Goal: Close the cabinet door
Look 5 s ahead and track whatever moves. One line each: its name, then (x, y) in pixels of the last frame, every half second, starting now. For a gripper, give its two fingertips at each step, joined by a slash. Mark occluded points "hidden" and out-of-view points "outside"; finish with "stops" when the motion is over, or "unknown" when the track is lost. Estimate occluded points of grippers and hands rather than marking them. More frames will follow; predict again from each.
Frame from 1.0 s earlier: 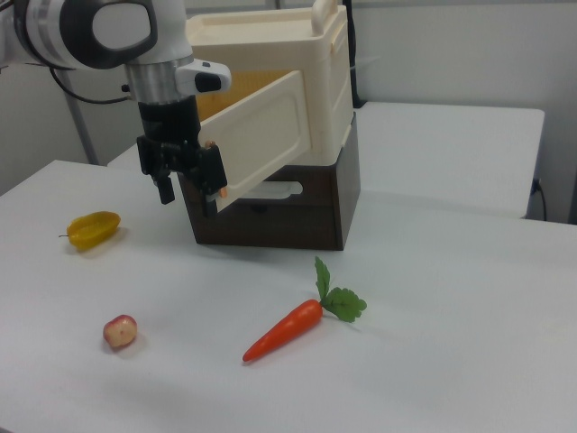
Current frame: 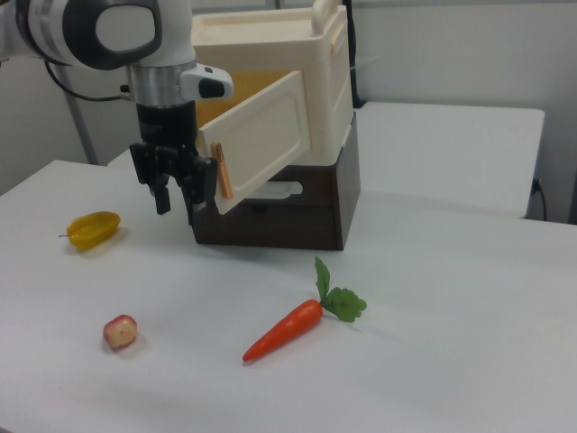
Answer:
cream cabinet door: (258, 138) (259, 138) (258, 138) (257, 138) (248, 132) (243, 124) (242, 114) stops
gripper: (195, 223)/(165, 213) (186, 218)/(185, 218) (221, 184)/(221, 184) (237, 177)/(236, 177) (235, 170)/(235, 170) (205, 150)/(204, 150) (206, 137)/(206, 137) (207, 135)/(206, 135) (206, 140)/(206, 140) (202, 173)/(200, 172) (215, 204)/(194, 197)

